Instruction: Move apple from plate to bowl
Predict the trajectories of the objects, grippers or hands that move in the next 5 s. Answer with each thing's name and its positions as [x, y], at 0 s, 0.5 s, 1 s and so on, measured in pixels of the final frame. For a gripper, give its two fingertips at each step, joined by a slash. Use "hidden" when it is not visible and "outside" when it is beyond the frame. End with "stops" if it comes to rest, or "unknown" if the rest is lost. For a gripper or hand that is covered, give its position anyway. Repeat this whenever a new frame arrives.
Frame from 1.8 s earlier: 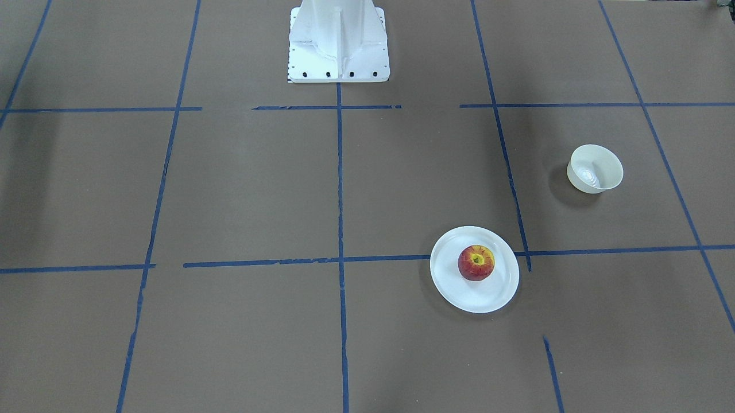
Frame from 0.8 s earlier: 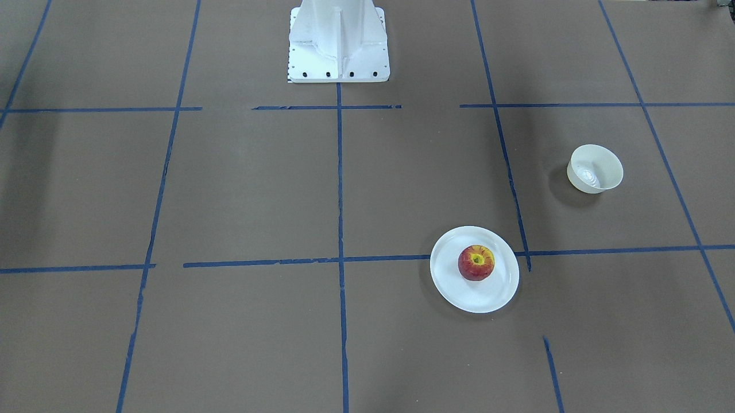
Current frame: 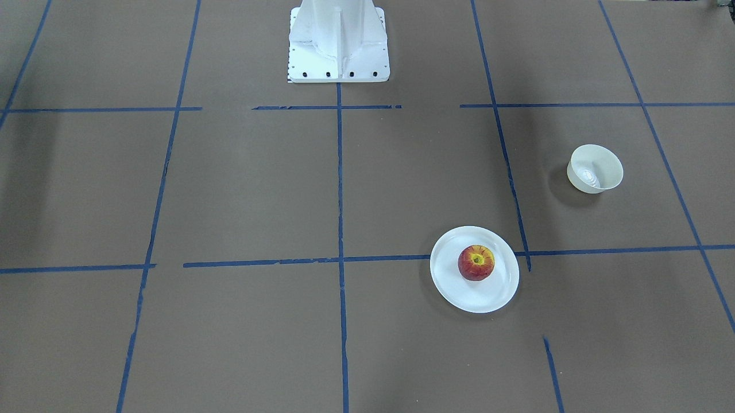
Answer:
red and yellow apple: [477, 263] [477, 263] [477, 263] [477, 263] [477, 263] [477, 263] [477, 263] [477, 263] [477, 263] [477, 263] [487, 246]
robot's left gripper: outside outside [718, 187]/[675, 186] [577, 203]/[535, 204] [520, 201]/[480, 205] [506, 221]/[465, 226] [501, 243]/[460, 248] [501, 253]/[460, 258] [499, 263]/[459, 268] [498, 264]/[458, 269] [492, 267]/[461, 270]

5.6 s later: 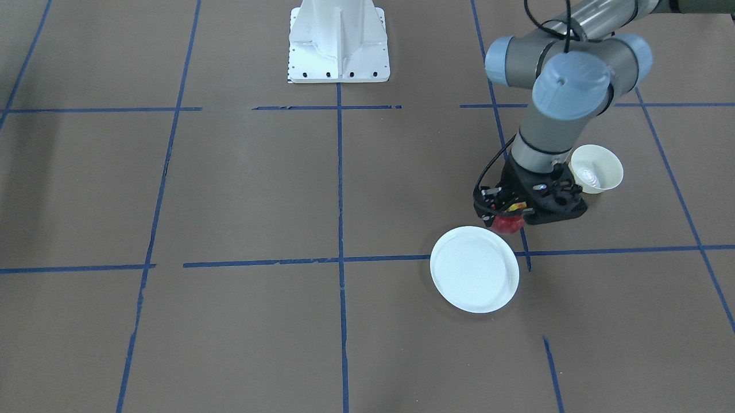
red and yellow apple: [508, 216] [558, 178] [579, 171] [596, 167] [606, 167] [606, 172] [602, 172] [598, 172] stops
robot's left gripper: [529, 210]/[495, 215] [586, 175]/[553, 178] [620, 160]/[590, 160] [620, 165]/[591, 166] [616, 176]/[588, 177] [618, 178]/[589, 180] [615, 170]/[578, 171] [687, 168]/[645, 168] outside outside outside

